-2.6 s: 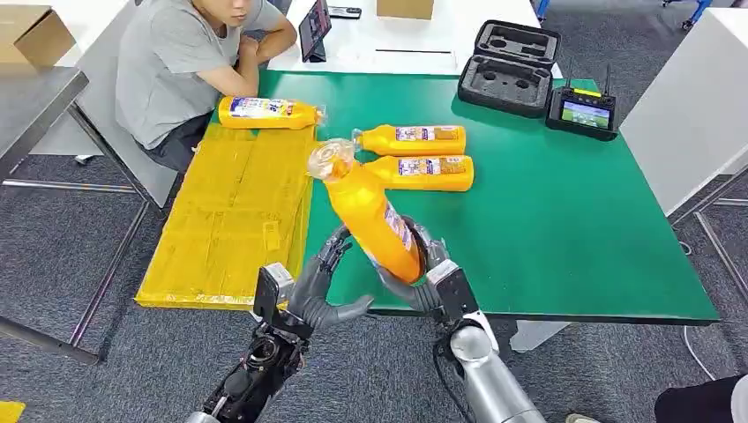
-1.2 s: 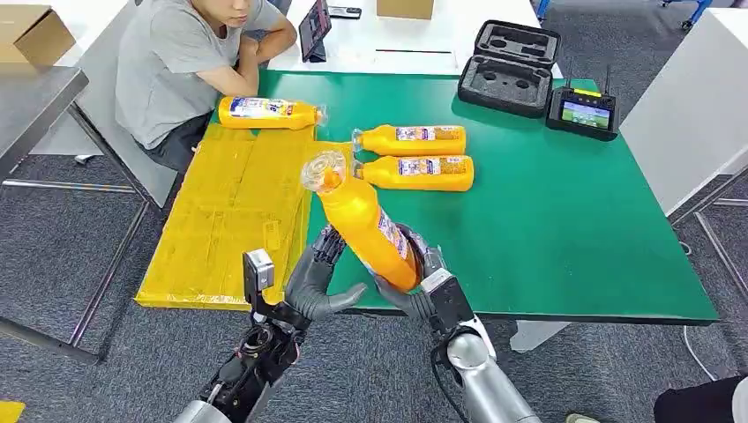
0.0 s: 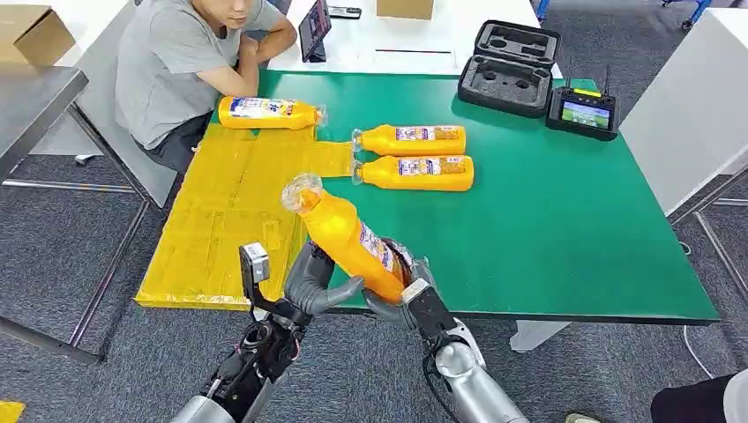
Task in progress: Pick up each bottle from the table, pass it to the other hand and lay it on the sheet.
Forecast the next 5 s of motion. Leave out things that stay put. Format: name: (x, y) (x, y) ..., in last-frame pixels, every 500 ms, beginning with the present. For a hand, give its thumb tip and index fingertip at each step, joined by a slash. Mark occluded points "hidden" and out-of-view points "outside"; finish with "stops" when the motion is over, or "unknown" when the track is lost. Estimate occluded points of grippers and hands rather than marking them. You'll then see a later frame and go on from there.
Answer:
orange detergent bottle: (348, 241) (348, 240) (347, 241) (345, 242) (343, 243) (341, 245) (310, 212) (291, 200) (281, 199) (270, 212) (260, 224)
left robot hand: (361, 280)/(332, 237) (361, 279)/(332, 236) (355, 268)/(328, 233) (354, 268)/(326, 231) (351, 269)/(320, 230) (349, 271)/(314, 229) (314, 239)/(306, 188) (297, 227)/(307, 178) (289, 226)/(305, 182) (282, 236)/(295, 195) (275, 245)/(285, 206)
right robot hand: (363, 292)/(383, 240) (363, 291)/(382, 237) (362, 292)/(381, 240) (356, 291)/(379, 243) (372, 281)/(386, 235) (387, 271)/(393, 226) (371, 285)/(393, 229) (364, 293)/(392, 229) stops

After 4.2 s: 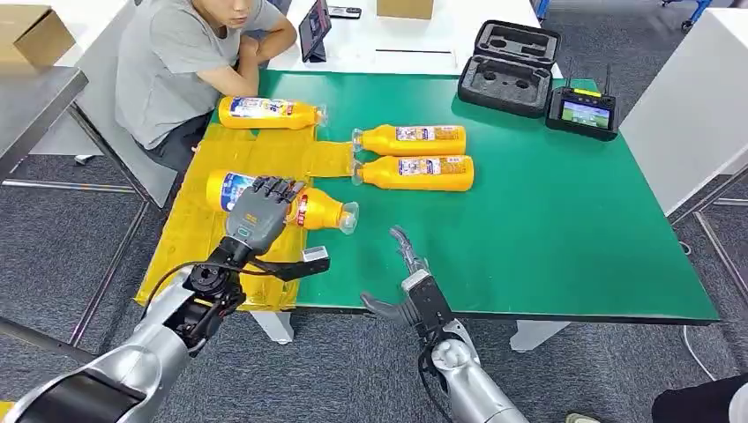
orange detergent bottle: (278, 201) (264, 220) (257, 226) (250, 229) (257, 227) (259, 226) (259, 226) (264, 187) (264, 149) (259, 139) (259, 138)
orange detergent bottle: (415, 173) (415, 173) (415, 173) (415, 173) (415, 173) (415, 173) (415, 173) (415, 173) (415, 173) (413, 206) (409, 257)
left robot hand: (288, 228)/(303, 185) (278, 242)/(290, 202) (272, 247)/(282, 208) (265, 249)/(276, 209) (270, 250)/(282, 208) (291, 266)/(304, 214) (322, 292)/(337, 226) (344, 327)/(353, 248) (354, 348)/(355, 264) (360, 351)/(357, 272) (357, 356)/(356, 274)
right robot hand: (362, 296)/(392, 229) (362, 294)/(394, 230) (362, 294)/(395, 230) (362, 293)/(394, 230) (362, 292)/(395, 229) (365, 292)/(397, 229) (370, 293)/(401, 231) (387, 286)/(417, 231) (419, 280)/(447, 227) (420, 279)/(465, 224) (408, 280)/(464, 223)
person's right hand: (252, 42)/(257, 47) (252, 42)/(257, 47) (252, 42)/(257, 47) (252, 42)/(257, 47) (252, 42)/(257, 47) (263, 53)/(268, 60) (280, 70)/(285, 81) (268, 120)/(264, 138) (301, 149)/(292, 169) (364, 195)/(359, 215) (331, 172)/(328, 188)

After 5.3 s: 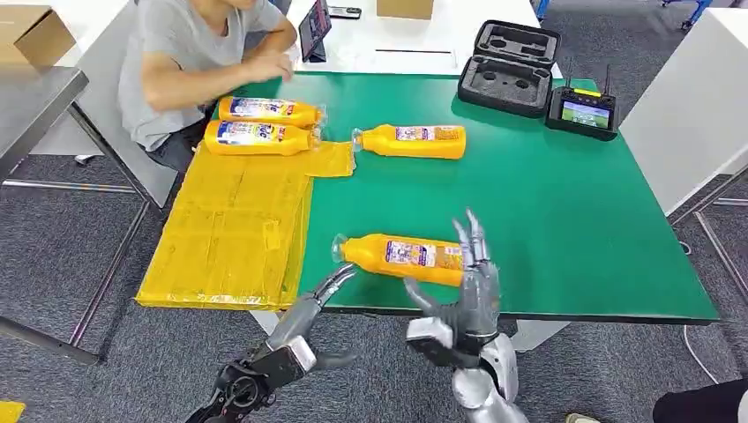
orange detergent bottle: (407, 258) (406, 257) (406, 256) (406, 256) (406, 256) (406, 256) (406, 253) (407, 251) (417, 232) (423, 214) (399, 220)
left robot hand: (355, 358)/(355, 272) (351, 335)/(337, 254) (346, 313)/(319, 236) (346, 307)/(318, 231) (348, 305)/(321, 228) (351, 305)/(325, 228) (357, 307)/(331, 229) (359, 308)/(333, 230) (351, 295)/(318, 220) (345, 282)/(305, 211) (349, 282)/(317, 222)
right robot hand: (408, 280)/(456, 221) (413, 279)/(448, 218) (417, 278)/(440, 214) (420, 278)/(438, 219) (422, 278)/(438, 226) (423, 278)/(438, 231) (427, 278)/(436, 235) (429, 277)/(436, 236) (434, 268)/(449, 226) (435, 259)/(457, 216) (413, 265)/(434, 220)
person's right hand: (285, 67)/(290, 78) (270, 57)/(275, 66) (254, 46)/(260, 53) stops

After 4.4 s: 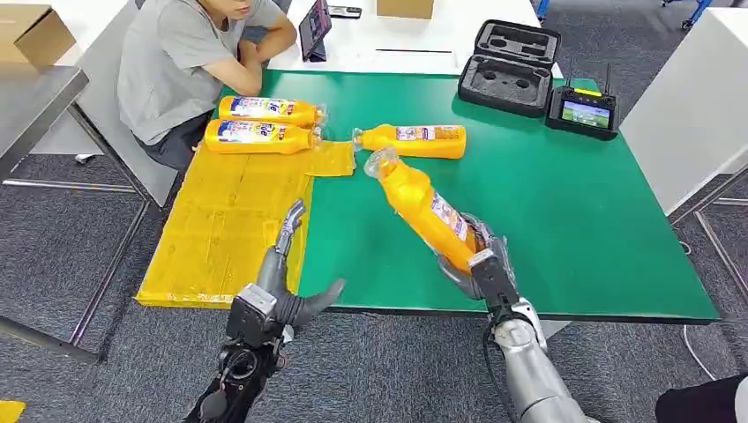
orange detergent bottle: (428, 213) (404, 219) (379, 224) (359, 230) (356, 236) (352, 242) (347, 243) (341, 242) (334, 242) (325, 243) (324, 242)
left robot hand: (344, 282)/(303, 209) (348, 282)/(314, 220) (353, 282)/(326, 231) (356, 282)/(335, 239) (355, 279)/(330, 237) (353, 276)/(326, 234) (354, 278)/(333, 229) (356, 280)/(343, 222) (356, 280)/(347, 216) (353, 276)/(342, 211) (353, 276)/(340, 209)
right robot hand: (439, 258)/(462, 215) (418, 264)/(438, 219) (396, 270)/(415, 223) (378, 276)/(396, 227) (377, 282)/(393, 232) (375, 289)/(391, 237) (371, 290)/(386, 238) (365, 290)/(380, 237) (359, 291)/(373, 237) (352, 293)/(365, 238) (351, 292)/(364, 237)

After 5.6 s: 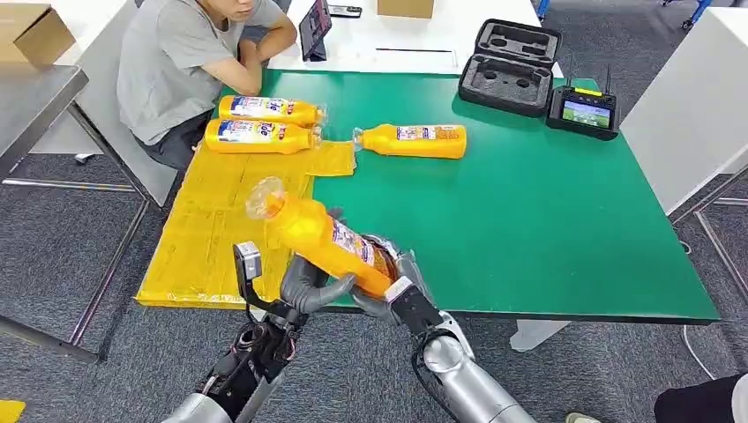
orange detergent bottle: (326, 240) (326, 240) (326, 240) (325, 241) (331, 242) (337, 244) (337, 244) (336, 246) (335, 248) (316, 229) (289, 197)
left robot hand: (353, 277)/(340, 210) (354, 279)/(341, 210) (355, 280)/(341, 212) (356, 280)/(341, 214) (356, 282)/(343, 217) (356, 280)/(342, 219) (353, 275)/(339, 219) (352, 276)/(336, 221) (349, 277)/(330, 222) (326, 257)/(295, 211) (286, 224)/(273, 175)
right robot hand: (352, 291)/(366, 236) (352, 292)/(366, 237) (352, 293)/(366, 238) (353, 293)/(366, 239) (356, 292)/(371, 242) (360, 292)/(377, 244) (357, 292)/(377, 245) (356, 295)/(376, 240) (355, 302)/(384, 236) (360, 305)/(391, 238) (360, 306)/(393, 238)

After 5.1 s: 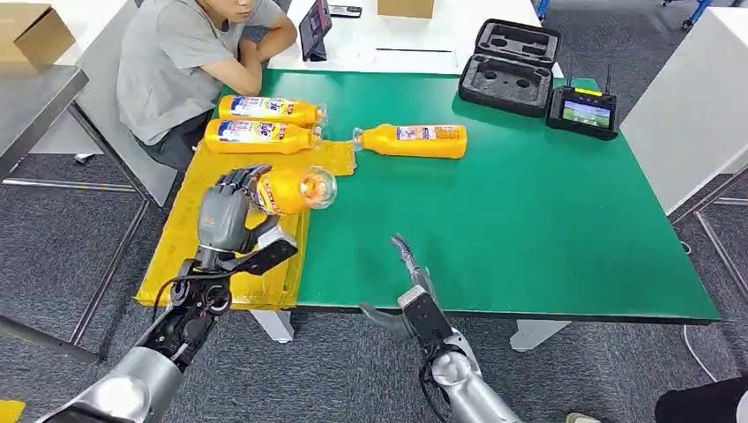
orange detergent bottle: (284, 190) (273, 201) (266, 218) (261, 231) (262, 227) (263, 226) (263, 226) (263, 226) (250, 181) (247, 167) (248, 164)
orange detergent bottle: (411, 140) (411, 140) (411, 140) (411, 140) (411, 140) (411, 140) (411, 140) (411, 140) (411, 140) (402, 193) (390, 258)
left robot hand: (277, 217)/(270, 167) (270, 224)/(279, 179) (267, 238)/(276, 196) (266, 249)/(274, 209) (267, 247)/(277, 202) (282, 254)/(296, 205) (310, 286)/(325, 227) (318, 296)/(312, 230) (325, 308)/(310, 240) stops
right robot hand: (360, 306)/(393, 238) (355, 308)/(387, 238) (355, 307)/(386, 237) (355, 306)/(385, 236) (355, 305)/(385, 236) (357, 305)/(388, 237) (360, 307)/(393, 241) (373, 290)/(414, 225) (425, 278)/(468, 214) (431, 269)/(491, 212) (424, 261)/(505, 210)
person's right hand: (251, 44)/(257, 50) (251, 44)/(257, 50) (251, 44)/(257, 50) (251, 44)/(257, 50) (251, 44)/(257, 50) (251, 42)/(257, 49) (252, 32)/(256, 44) (245, 172)/(247, 192) (237, 164)/(227, 184) (288, 194)/(277, 216) (355, 245)/(345, 269)

